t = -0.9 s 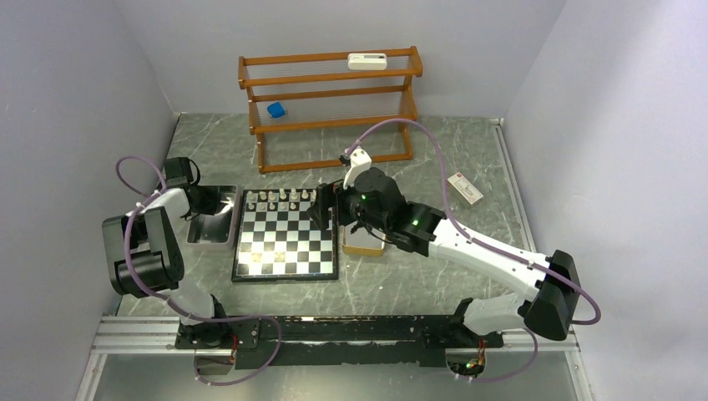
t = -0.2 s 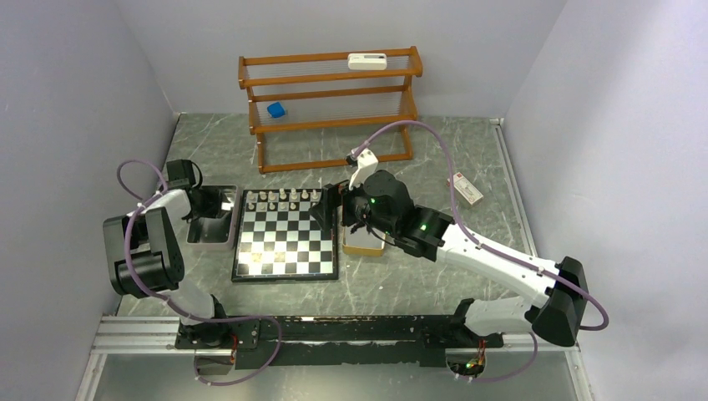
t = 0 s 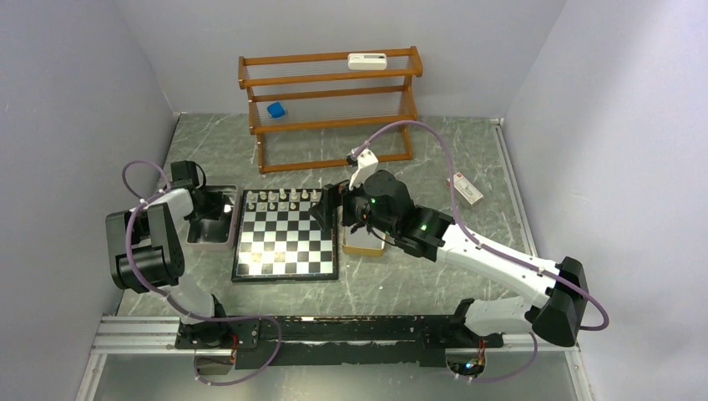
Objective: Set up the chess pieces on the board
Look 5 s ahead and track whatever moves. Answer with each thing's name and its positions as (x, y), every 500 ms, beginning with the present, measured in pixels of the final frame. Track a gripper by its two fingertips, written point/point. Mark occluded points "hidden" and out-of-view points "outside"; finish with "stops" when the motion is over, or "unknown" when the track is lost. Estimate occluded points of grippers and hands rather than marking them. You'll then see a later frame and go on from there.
robot's left gripper: (232, 212)/(233, 206) (235, 210)/(235, 208) (217, 194)/(217, 194) (230, 169)/(231, 168) (284, 182)/(284, 182) (312, 201)/(312, 201) (302, 205)/(302, 205) stops
robot's right gripper: (310, 209)/(339, 196) (312, 209)/(342, 196) (316, 211)/(345, 198) (318, 213)/(347, 199) (325, 209)/(353, 195) (330, 213)/(357, 198) (333, 215)/(359, 200) (333, 217)/(359, 203) (336, 217)/(362, 203) stops

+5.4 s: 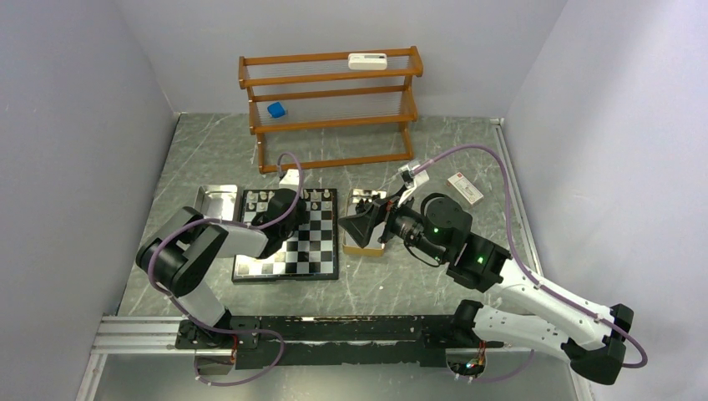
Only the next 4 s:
robot's left gripper: (304, 203)/(307, 203) (304, 203)/(307, 203) (295, 188)/(310, 190) (267, 167)/(299, 173) (261, 208)/(289, 220) (270, 213)/(297, 224) stops

